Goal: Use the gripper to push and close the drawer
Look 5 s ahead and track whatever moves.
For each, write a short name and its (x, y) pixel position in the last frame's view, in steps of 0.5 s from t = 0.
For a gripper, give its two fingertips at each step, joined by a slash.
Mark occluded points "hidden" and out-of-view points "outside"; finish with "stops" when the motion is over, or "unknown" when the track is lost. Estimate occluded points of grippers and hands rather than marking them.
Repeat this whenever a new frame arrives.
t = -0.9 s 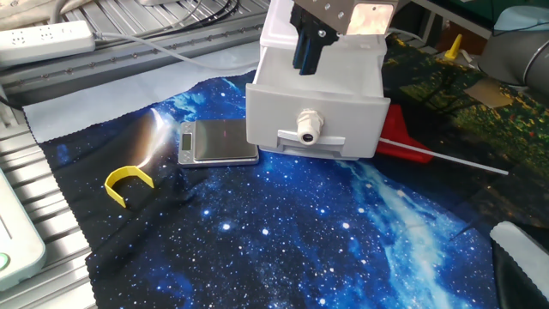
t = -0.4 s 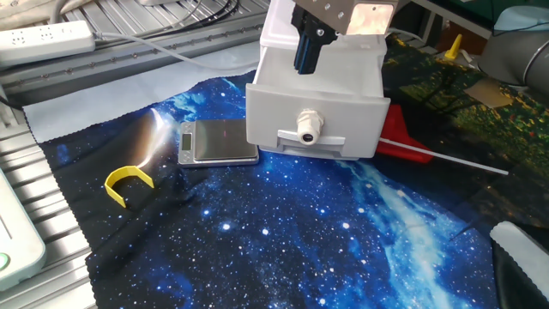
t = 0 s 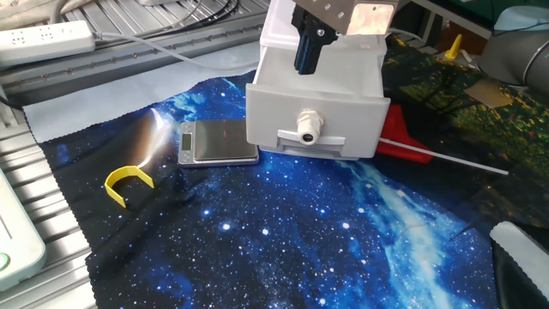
gripper: (305, 63)/(302, 61) (307, 63)/(304, 61) (310, 62)/(306, 59) (318, 61)/(315, 58) (319, 64)/(316, 61) (322, 65)/(318, 62) (323, 67)/(320, 65) (328, 68)/(324, 66) (324, 66)/(321, 64) stops

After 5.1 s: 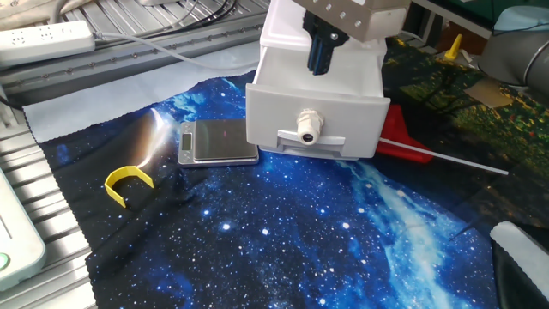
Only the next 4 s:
white drawer with white knob: (318, 101) (318, 101) (318, 101) (318, 100) (319, 95) (320, 89) (320, 83) (321, 76) (322, 68)
gripper: (320, 64)/(317, 61) (297, 62)/(293, 60) (284, 115)/(280, 112) (291, 128)/(287, 125) (285, 98)/(281, 96) (281, 84)/(277, 81) (292, 70)/(288, 68) (304, 57)/(300, 55) (310, 53)/(306, 51)

